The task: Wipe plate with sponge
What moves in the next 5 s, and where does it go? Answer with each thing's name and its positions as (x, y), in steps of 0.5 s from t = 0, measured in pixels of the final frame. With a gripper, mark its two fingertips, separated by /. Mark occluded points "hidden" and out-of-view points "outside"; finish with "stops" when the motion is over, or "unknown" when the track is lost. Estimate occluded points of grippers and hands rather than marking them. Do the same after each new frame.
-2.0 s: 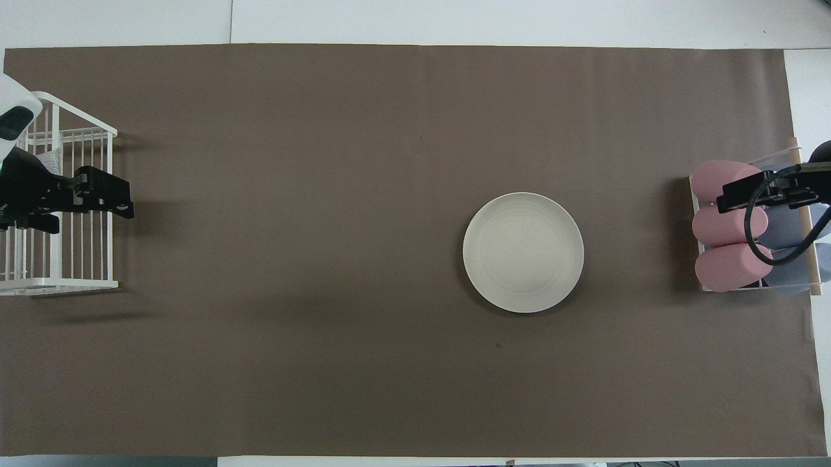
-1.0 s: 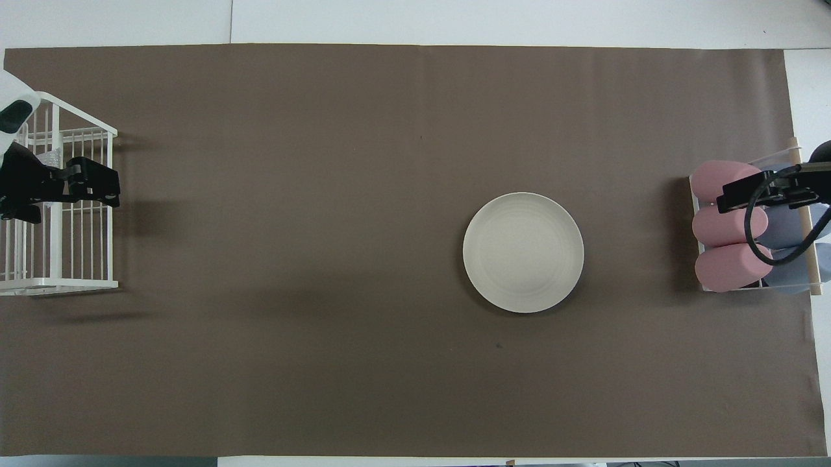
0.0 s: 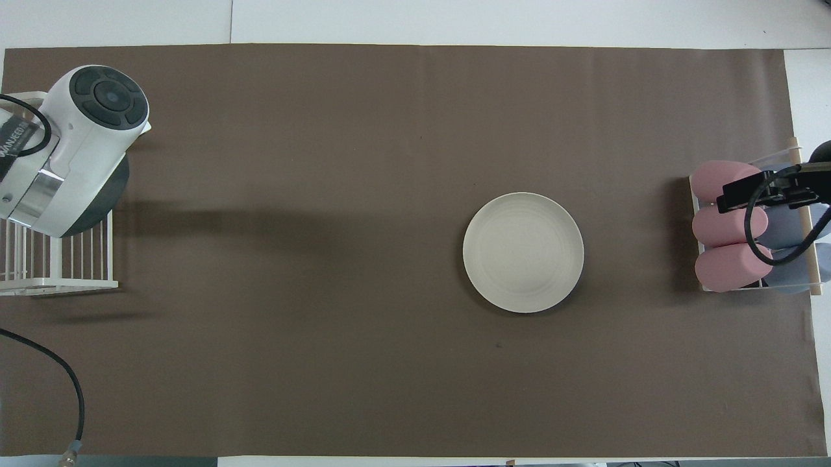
silver mesh sponge: hidden hidden hidden hidden (120, 192) (224, 192) (320, 221) (396, 265) (406, 271) stops
robot's left gripper: (79, 174)/(7, 160) (62, 173)/(7, 163) (41, 166)/(36, 166) (34, 158)/(30, 157) (128, 174)/(124, 175) (212, 172)/(210, 174) (305, 207)/(305, 209) (377, 250)/(377, 252) (389, 258)/(389, 259) stops
robot's right gripper: (790, 199)/(723, 203) (790, 199)/(723, 203) (790, 199)/(724, 203) (781, 209)/(714, 193) (763, 221)/(704, 182) (697, 232)/(656, 175) (570, 251)/(539, 187) (471, 271)/(441, 210) (451, 290)/(420, 230) (436, 282)/(409, 221) (443, 285)/(421, 223)

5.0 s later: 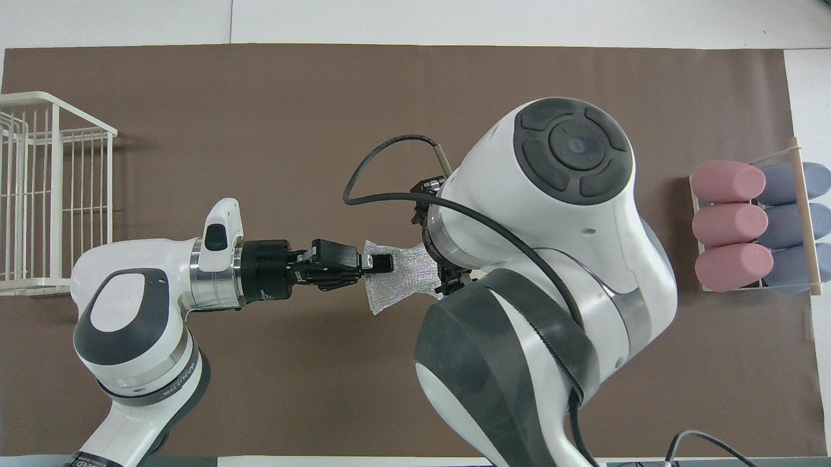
silver mesh sponge: (406, 274) (404, 274) (398, 274) (399, 275) (420, 267) (448, 241) (484, 245) (491, 261) (507, 264) (534, 259) (507, 257)
robot's left gripper: (389, 261)/(388, 262) (389, 261)/(388, 262) (389, 261)/(389, 262) (391, 261)/(390, 268) (378, 249)/(376, 272) (357, 241)/(342, 264) (330, 237)/(302, 264) (316, 232)/(280, 251) (287, 192)/(252, 215) (273, 184)/(240, 209) (272, 184)/(239, 209)
robot's right gripper: (442, 285)/(420, 223) (434, 298)/(414, 237) (420, 276)/(414, 260) (419, 272)/(417, 265) (452, 260)/(450, 253) (464, 240)/(463, 235) (502, 244)/(501, 240) (515, 255)/(514, 251) (523, 259)/(522, 255) (558, 247)/(556, 243) (520, 247)/(519, 243)

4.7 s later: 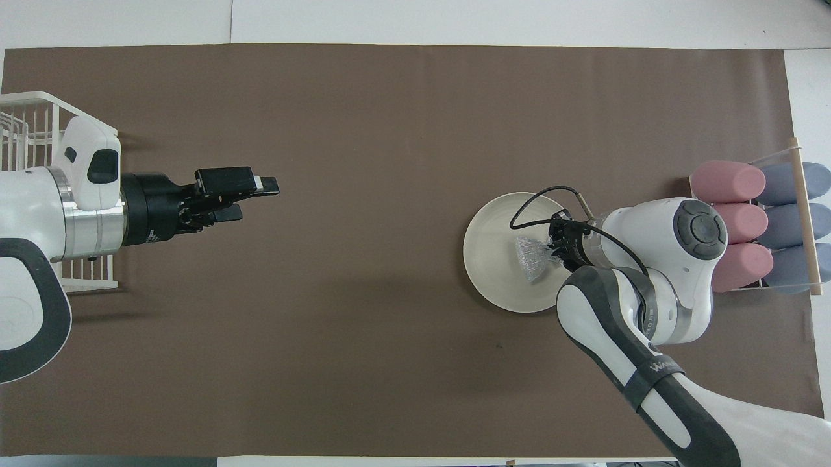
silver mesh sponge: (535, 258) (482, 255) (496, 251) (525, 242) (488, 255) (481, 259) (523, 247) (497, 259) (473, 269) (457, 270) (442, 274)
robot's left gripper: (272, 184)/(239, 209) (272, 184)/(239, 209) (272, 184)/(239, 209) (272, 184)/(239, 209) (272, 184)/(239, 209) (273, 184)/(239, 209) (273, 184)/(239, 209) (273, 186)/(238, 209) (273, 186)/(238, 210) (278, 203)/(241, 223) (296, 224)/(263, 243)
robot's right gripper: (550, 249)/(548, 245) (499, 249)/(498, 245) (514, 241)/(512, 237) (542, 232)/(540, 228) (505, 246)/(504, 242) (499, 250)/(497, 246) (540, 240)/(538, 236) (541, 240)/(539, 236) (493, 261)/(492, 257) (476, 263)/(474, 258) (468, 270)/(466, 264)

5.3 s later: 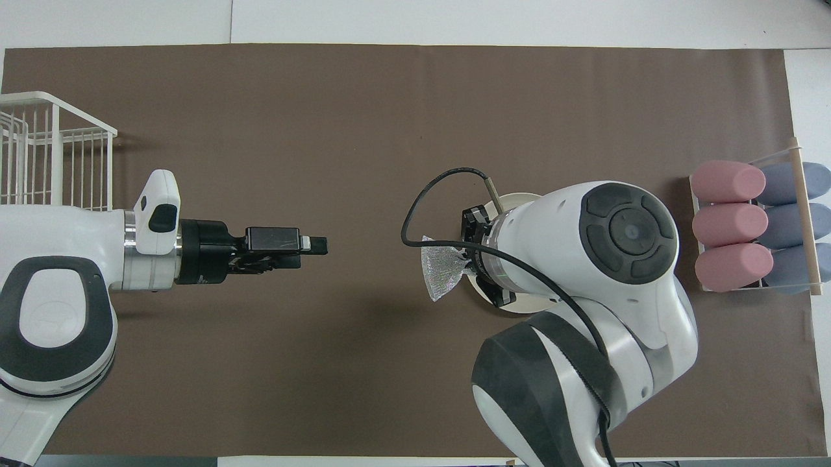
silver mesh sponge: (444, 267) (438, 260) (412, 250) (410, 247) (411, 243) (412, 237) (411, 236) (361, 237) (323, 239) hidden hidden
robot's left gripper: (322, 243)/(297, 258) (392, 268)/(375, 279) (429, 278)/(410, 286) (431, 279)/(414, 284) (415, 263)/(413, 264) (415, 263)/(414, 263) (413, 262)/(412, 263) (356, 256)/(354, 257) (309, 260)/(306, 261) (254, 272)/(251, 273) (172, 263)/(169, 264)
robot's right gripper: (469, 261)/(467, 256) (463, 255)/(462, 250) (436, 254)/(435, 248) (435, 251)/(434, 245) (435, 249)/(434, 243) (437, 253)/(433, 236) (446, 271)/(431, 212) (492, 249)/(453, 199) (620, 223)/(564, 202) (674, 215)/(616, 207) (708, 216)/(649, 216)

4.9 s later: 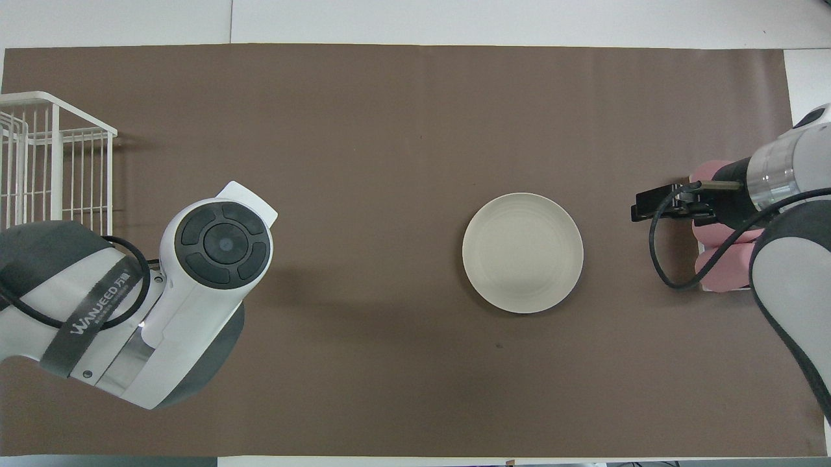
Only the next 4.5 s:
robot's left gripper: (191, 267)/(187, 267) (135, 254)/(132, 255) (77, 225)/(73, 225) (40, 185)/(37, 185) (31, 179)/(28, 179) (42, 176)/(28, 175) (63, 175)/(10, 173) (89, 176)/(20, 178) (109, 167)/(35, 178) (113, 192)/(37, 209)
robot's right gripper: (696, 217)/(638, 214) (731, 217)/(669, 221) (748, 205)/(683, 210) (753, 201)/(687, 206) (767, 198)/(699, 203) (796, 189)/(725, 193) (809, 184)/(736, 187) stops

